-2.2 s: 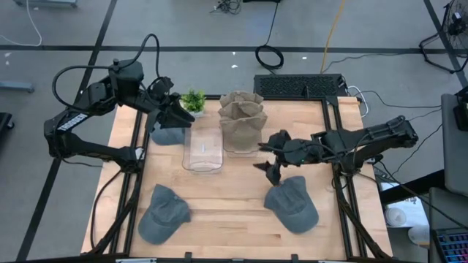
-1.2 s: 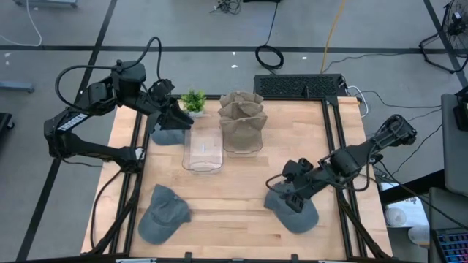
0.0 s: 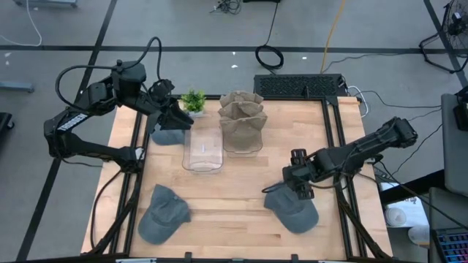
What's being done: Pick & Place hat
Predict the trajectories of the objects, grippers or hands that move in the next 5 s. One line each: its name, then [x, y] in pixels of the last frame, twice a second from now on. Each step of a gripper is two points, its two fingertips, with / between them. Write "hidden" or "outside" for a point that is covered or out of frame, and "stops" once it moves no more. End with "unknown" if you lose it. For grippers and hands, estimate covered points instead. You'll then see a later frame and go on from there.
blue-gray baseball cap: [292, 205] [292, 205] [292, 204] [292, 204] [290, 198] [281, 186] [267, 171] [258, 157] [251, 144] [244, 131] [241, 136]
robot's left gripper: [192, 123]/[190, 127] [192, 123]/[190, 127] [192, 123]/[190, 127] [192, 123]/[190, 127] [193, 123]/[190, 127] [193, 122]/[190, 126] [193, 121]/[191, 126] [194, 118]/[191, 123] [196, 111]/[191, 117] [196, 106]/[191, 115] [197, 93]/[193, 104]
robot's right gripper: [294, 185]/[292, 170] [292, 186]/[292, 172] [291, 188]/[292, 176] [291, 182]/[291, 182] [286, 179]/[286, 179] [280, 172]/[280, 172] [273, 161]/[273, 161] [260, 143]/[260, 143] [254, 131]/[254, 131] [253, 121]/[253, 121] [254, 121]/[254, 121]

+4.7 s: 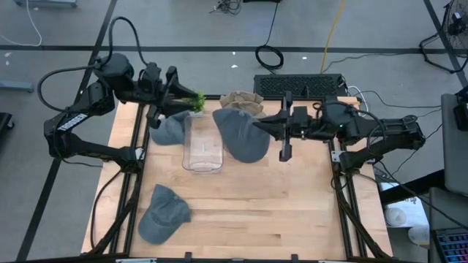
blue-gray baseball cap: [243, 134] [240, 137] [237, 140] [237, 148] [235, 149] [235, 150] [233, 150] [233, 150] [214, 150] [196, 144] [178, 137]
robot's left gripper: [197, 96]/[194, 106] [198, 91]/[192, 105] [203, 98]/[198, 113] [213, 105]/[209, 122] [226, 115]/[221, 132] [234, 126]/[229, 142] [231, 133]/[230, 136] [228, 135]/[228, 136] [209, 132]/[208, 133] [185, 129]/[185, 130] [179, 129]/[179, 131]
robot's right gripper: [254, 122]/[254, 122] [252, 125]/[252, 125] [246, 127]/[246, 127] [246, 133]/[246, 133] [241, 136]/[241, 136] [241, 137]/[241, 137] [241, 137]/[241, 137] [241, 137]/[241, 136] [242, 135]/[242, 128] [242, 133]/[243, 124] [244, 118]/[248, 109]

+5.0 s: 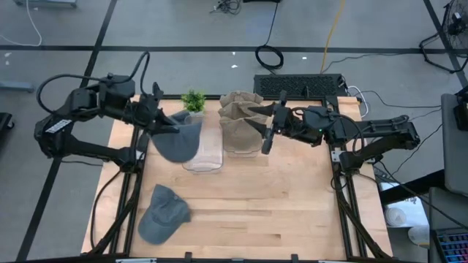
blue-gray baseball cap: [178, 137] [181, 135] [187, 127] [191, 119] [191, 112] [198, 115] [203, 120] stops
robot's left gripper: [179, 129]/[179, 131] [182, 121]/[182, 123] [190, 113]/[190, 115] [194, 104]/[194, 105] [191, 95]/[191, 97] [199, 99]/[199, 100] [203, 108]/[203, 109] [202, 110]/[202, 111] [198, 100]/[200, 106] [193, 97]/[197, 111] [198, 118]/[200, 126]

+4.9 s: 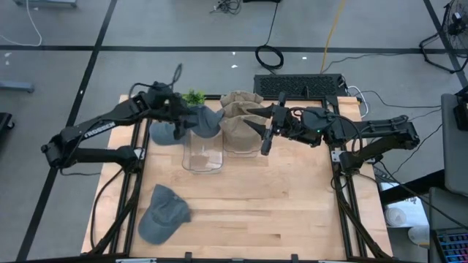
robot's left gripper: [195, 115]/[197, 125] [203, 119]/[203, 119] [202, 119]/[202, 120] [198, 119]/[198, 122] [191, 127]/[191, 129] [184, 128]/[184, 129] [144, 105]/[143, 106] [168, 115]/[163, 126] [164, 144]/[166, 149] [167, 174]/[171, 181] [160, 188]/[169, 200]
robot's right gripper: [244, 119]/[247, 111] [242, 128]/[245, 120] [240, 128]/[243, 120] [239, 132]/[242, 123] [239, 132]/[242, 123] [239, 131]/[242, 123] [239, 131]/[242, 123] [239, 133]/[242, 124] [240, 142]/[242, 134] [243, 143]/[245, 134] [245, 142]/[247, 133]

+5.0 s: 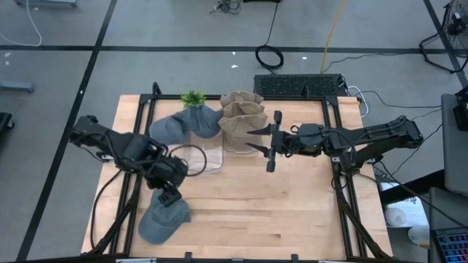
blue-gray baseball cap: [163, 215] [163, 215] [163, 215] [162, 216] [167, 216] [178, 206] [188, 188] [199, 161] [193, 114] [184, 81] [186, 74]
robot's left gripper: [160, 188]/[169, 200] [157, 199]/[169, 212] [159, 211]/[170, 223] [168, 217]/[177, 229] [178, 216]/[179, 217] [187, 199]/[187, 199] [185, 190]/[185, 191] [195, 168]/[195, 168] [191, 123]/[191, 123] [180, 89]/[180, 90] [186, 85]/[186, 85]
robot's right gripper: [245, 142]/[247, 133] [246, 142]/[248, 133] [246, 152]/[246, 143] [246, 152]/[246, 143] [246, 152]/[246, 143] [248, 142]/[249, 135] [256, 140]/[254, 132] [257, 137]/[254, 128] [260, 108]/[260, 105] [265, 92]/[272, 86] [264, 78]/[267, 78]

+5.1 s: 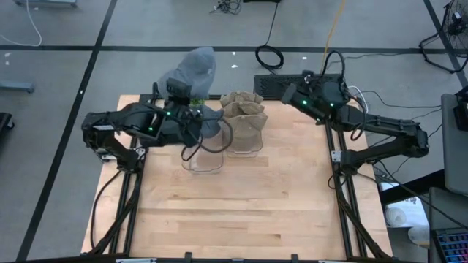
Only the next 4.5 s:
blue-gray baseball cap: [189, 75] [200, 82] [205, 86] [216, 81] [234, 88] [235, 87] [256, 95] [276, 102] [257, 148] [246, 114]
robot's left gripper: [189, 87]/[189, 87] [199, 90]/[199, 90] [203, 93]/[203, 93] [214, 88]/[214, 88] [233, 95]/[233, 95] [233, 94]/[233, 94] [235, 96]/[235, 98] [224, 114]/[223, 122] [218, 119]/[217, 128] [197, 104]/[196, 113]
robot's right gripper: [263, 78]/[266, 79] [259, 83]/[259, 86] [258, 82]/[258, 86] [258, 83]/[256, 90] [259, 79]/[256, 90] [258, 83]/[256, 88] [258, 86]/[258, 86] [270, 91]/[270, 91] [265, 125]/[265, 125] [248, 106]/[248, 106]

